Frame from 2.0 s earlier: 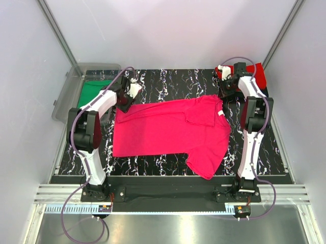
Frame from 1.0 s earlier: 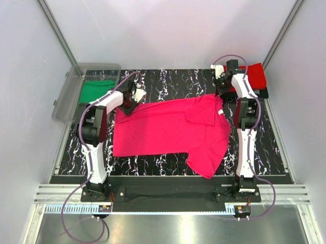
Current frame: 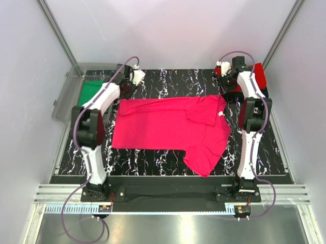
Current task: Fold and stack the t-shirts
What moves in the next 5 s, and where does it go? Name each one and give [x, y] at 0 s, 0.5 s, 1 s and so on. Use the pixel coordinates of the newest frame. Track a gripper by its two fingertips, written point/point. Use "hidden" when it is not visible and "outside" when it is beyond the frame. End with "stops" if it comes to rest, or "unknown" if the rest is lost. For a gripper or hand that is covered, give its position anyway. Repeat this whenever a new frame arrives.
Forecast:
robot's left gripper: [124, 93]/[129, 97] [121, 112]/[125, 117] [124, 110]/[126, 113] [124, 114]/[124, 114] [121, 112]/[121, 112] [120, 116]/[120, 118] stops
robot's right gripper: [221, 94]/[225, 92] [213, 97]/[217, 95] [209, 106]/[212, 104] [209, 116]/[212, 113] [212, 133]/[215, 130] [213, 133]/[216, 130] [210, 124]/[213, 121] [210, 123]/[213, 121] [211, 124]/[213, 123] [211, 125]/[211, 125] [214, 120]/[214, 120]

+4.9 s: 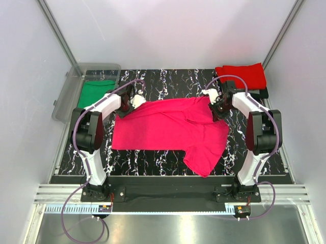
robot's left gripper: [120, 114]/[122, 117] [121, 114]/[122, 116] [122, 114]/[122, 114] [121, 106]/[123, 110] [123, 117]/[125, 121] [125, 118]/[125, 118] [123, 112]/[123, 112] [120, 110]/[120, 110] [119, 112]/[119, 112] [119, 115]/[119, 115] [119, 117]/[119, 117]
robot's right gripper: [214, 121]/[214, 121] [219, 116]/[219, 116] [220, 115]/[220, 115] [222, 92]/[222, 92] [221, 96]/[221, 96] [221, 96]/[221, 96] [220, 103]/[220, 103] [220, 111]/[220, 111] [219, 124]/[219, 124] [218, 127]/[218, 127] [217, 128]/[217, 128]

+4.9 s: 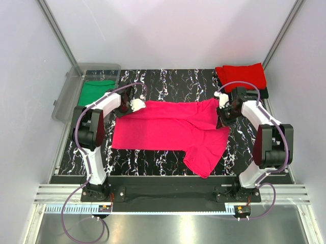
robot's left gripper: [119, 117]/[119, 117] [119, 119]/[119, 120] [119, 119]/[119, 119] [119, 112]/[122, 118] [123, 100]/[127, 104] [123, 105]/[126, 108] [123, 103]/[126, 106] [122, 102]/[125, 105] [122, 101]/[124, 102] [123, 97]/[127, 101] [132, 83]/[137, 88]
robot's right gripper: [217, 128]/[217, 128] [217, 129]/[217, 129] [218, 129]/[218, 129] [219, 114]/[221, 113] [216, 102]/[219, 101] [215, 100]/[217, 99] [217, 101]/[217, 101] [220, 100]/[220, 100] [221, 100]/[221, 100] [223, 100]/[223, 100] [223, 90]/[225, 88]

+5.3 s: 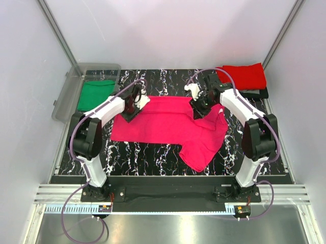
robot's right gripper: [195, 118]/[196, 117] [193, 123]/[194, 122] [191, 121]/[192, 120] [191, 120]/[192, 119] [193, 120]/[194, 119] [192, 121]/[193, 120] [191, 122]/[192, 120] [192, 120]/[192, 120] [191, 117]/[191, 117] [188, 119]/[189, 118] [191, 121]/[191, 120]

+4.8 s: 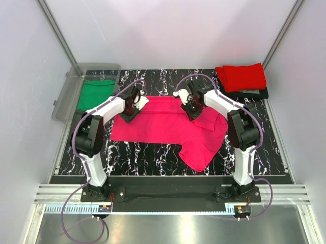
robot's left gripper: [125, 119]/[128, 122] [125, 118]/[128, 121] [125, 119]/[129, 122] [125, 119]/[128, 122] [125, 119]/[128, 122] [126, 118]/[129, 122] [125, 118]/[129, 122] [124, 111]/[130, 117] [124, 131]/[137, 135] [118, 129]/[127, 132] [114, 130]/[122, 135]
robot's right gripper: [191, 120]/[191, 119] [191, 121]/[192, 121] [191, 123]/[192, 122] [191, 121]/[192, 121] [191, 119]/[191, 119] [188, 120]/[188, 120] [184, 122]/[184, 122] [195, 134]/[196, 131] [198, 166]/[197, 163] [201, 172]/[200, 168] [200, 170]/[200, 170]

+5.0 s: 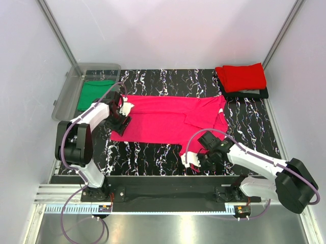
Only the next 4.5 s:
pink t-shirt: [174, 124] [174, 124] [174, 124] [175, 124] [175, 123] [174, 121] [174, 116] [174, 115] stops
robot's left gripper: [114, 130]/[122, 135] [112, 130]/[118, 135] [111, 136]/[115, 140] [113, 141]/[113, 141] [117, 138]/[117, 138] [116, 127]/[116, 127] [114, 122]/[114, 122] [116, 114]/[116, 114] [117, 110]/[117, 110] [117, 108]/[117, 108]
robot's right gripper: [200, 170]/[200, 170] [201, 170]/[201, 170] [201, 170]/[201, 170] [204, 168]/[204, 168] [210, 154]/[210, 154] [216, 134]/[216, 134] [221, 111]/[221, 111] [217, 103]/[217, 103] [214, 96]/[214, 96] [210, 90]/[210, 90]

